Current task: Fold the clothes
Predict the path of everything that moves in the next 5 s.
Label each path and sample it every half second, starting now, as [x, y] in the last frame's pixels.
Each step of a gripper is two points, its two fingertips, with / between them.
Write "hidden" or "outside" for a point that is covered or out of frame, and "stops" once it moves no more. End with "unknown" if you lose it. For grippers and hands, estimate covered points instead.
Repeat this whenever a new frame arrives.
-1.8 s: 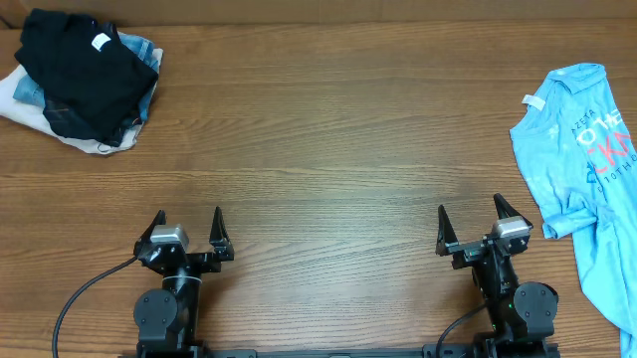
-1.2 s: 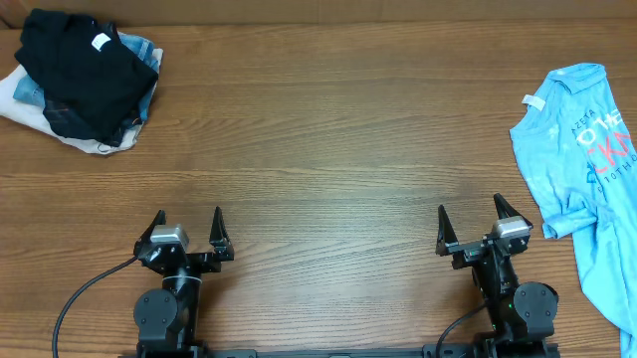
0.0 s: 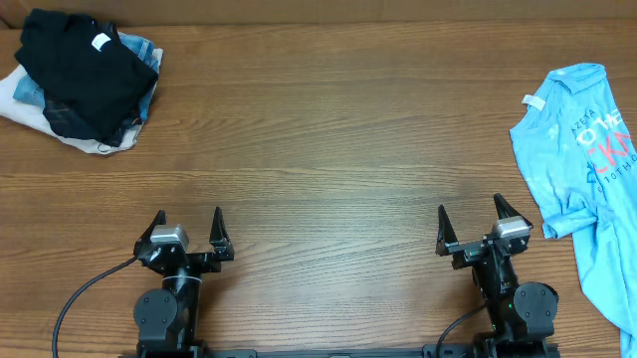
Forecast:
light blue printed t-shirt: [591, 179] [591, 179] [591, 179] [591, 179] [591, 179] [591, 179] [591, 179] [591, 179] [579, 179] [543, 181] [507, 182]
robot's right gripper: [440, 208]/[493, 196] [440, 208]/[493, 196] [397, 250]/[434, 210] [420, 235]/[469, 192] [520, 68]/[586, 71] [509, 116]/[557, 126] [507, 143]/[546, 152] [507, 145]/[544, 154] [506, 147]/[543, 155] [518, 148]/[524, 149] [438, 129]/[438, 129]

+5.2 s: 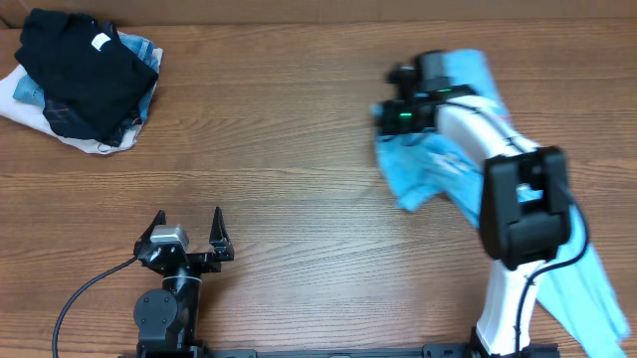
light blue printed t-shirt: [493, 183] [373, 171] [373, 171] [373, 171] [373, 171] [373, 171] [373, 171] [374, 164] [374, 156] stops
robot's right gripper: [368, 121]/[368, 121] [250, 149]/[267, 142] [368, 96]/[414, 104] [477, 115]/[513, 149] [529, 172]/[556, 222] [490, 215]/[508, 261] [486, 220]/[499, 259] [494, 229]/[500, 245] [541, 137]/[545, 148] [531, 134]/[555, 176] [525, 143]/[550, 188]

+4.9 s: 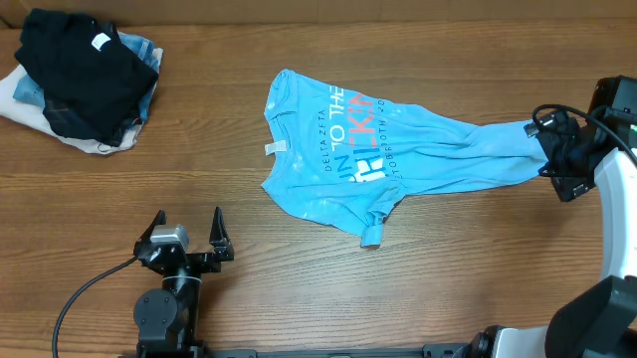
robot's left gripper: [165, 213]/[217, 208] [165, 212]/[218, 209] [221, 204]/[264, 228] [238, 202]/[278, 235] [298, 185]/[342, 221] [343, 183]/[380, 215] [359, 188]/[392, 220] [359, 190]/[385, 218] [367, 202]/[388, 228] [375, 204]/[386, 218] [368, 217]/[368, 217]
robot's right gripper: [529, 136]/[554, 181] [527, 169]/[555, 220] [523, 182]/[558, 230] [525, 173]/[560, 220] [519, 171]/[555, 215] [513, 169]/[548, 211] stops

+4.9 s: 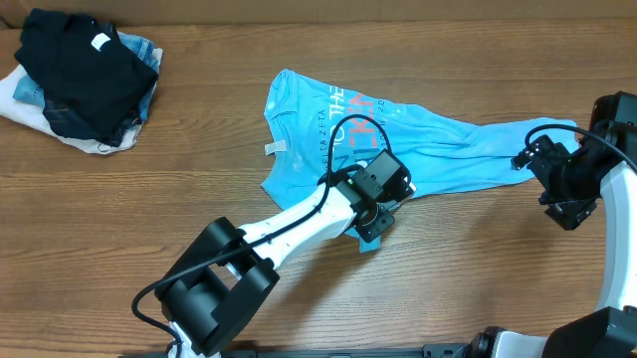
robot's left gripper: [371, 215]/[371, 216] [348, 198]/[349, 199] [339, 204]/[339, 204] [338, 204]/[339, 204] [339, 204]/[339, 204] [327, 205]/[328, 205] [304, 196]/[304, 196] [290, 192]/[291, 192] [295, 187]/[295, 187] [290, 185]/[290, 185] [288, 187]/[288, 188]
robot's right gripper: [512, 169]/[547, 210] [511, 171]/[546, 213] [488, 187]/[515, 230] [475, 185]/[486, 230] [479, 171]/[479, 213] [491, 183]/[492, 205] [514, 188]/[514, 199] [548, 172]/[549, 185] [512, 196]/[519, 215] [466, 199]/[482, 221] [473, 196]/[485, 214]

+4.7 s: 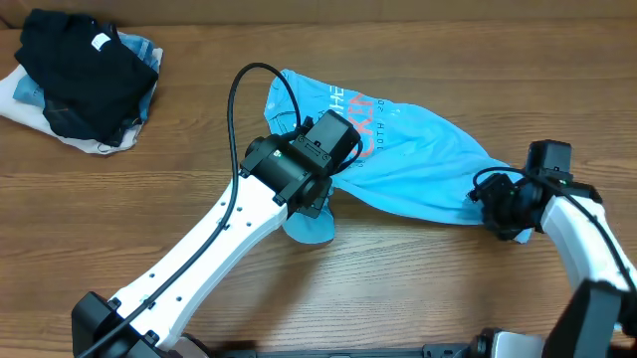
light blue printed t-shirt: [374, 161] [370, 158] [365, 155] [364, 157] [366, 163] [366, 163] [366, 163] [366, 163] [366, 163] [364, 159] [361, 152]
robot's left gripper: [288, 187]/[288, 187] [288, 187]/[288, 188] [273, 186]/[273, 186] [246, 179]/[247, 179] [246, 179]/[247, 179] [249, 176]/[249, 176] [249, 177]/[249, 177] [249, 176]/[249, 176] [249, 176]/[249, 176] [249, 176]/[249, 176] [255, 173]/[256, 173]
robot's right gripper: [467, 196]/[484, 220] [484, 195]/[493, 210] [508, 171]/[515, 184] [528, 132]/[539, 150] [504, 180]/[516, 199] [478, 209]/[498, 236] [483, 211]/[489, 220] [479, 214]/[493, 233] [484, 221]/[487, 226] [501, 183]/[504, 187] [501, 144]/[517, 171]

